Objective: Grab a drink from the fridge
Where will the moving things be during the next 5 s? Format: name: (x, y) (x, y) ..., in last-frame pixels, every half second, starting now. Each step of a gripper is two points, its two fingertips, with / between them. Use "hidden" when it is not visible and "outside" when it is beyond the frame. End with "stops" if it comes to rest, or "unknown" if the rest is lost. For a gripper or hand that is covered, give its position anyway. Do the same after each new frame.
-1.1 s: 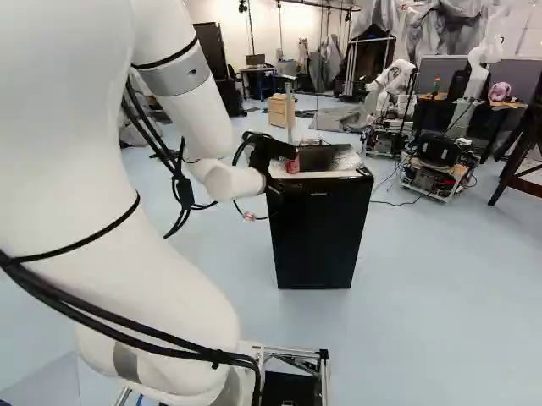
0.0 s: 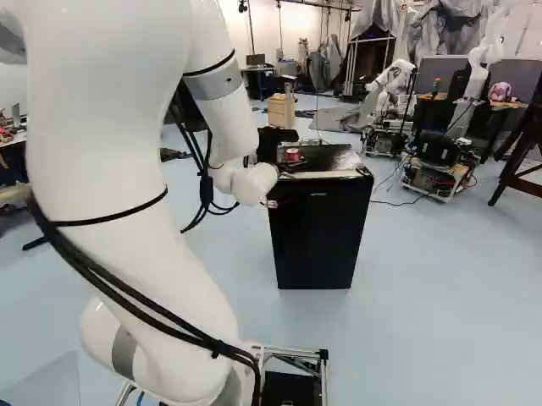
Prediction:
red soda can: (292, 162) (292, 162) (292, 161) (292, 161) (291, 160) (289, 158) (286, 156) (284, 153) (272, 162) (260, 171) (254, 182)
black robot gripper: (274, 159)/(305, 161) (279, 160)/(309, 162) (282, 161)/(309, 162) (283, 160)/(305, 161) (284, 160)/(301, 161) (282, 158)/(298, 159) (279, 156)/(296, 156) (276, 153)/(293, 154) (264, 162)/(282, 163) (252, 171)/(271, 173) (245, 182)/(265, 184)

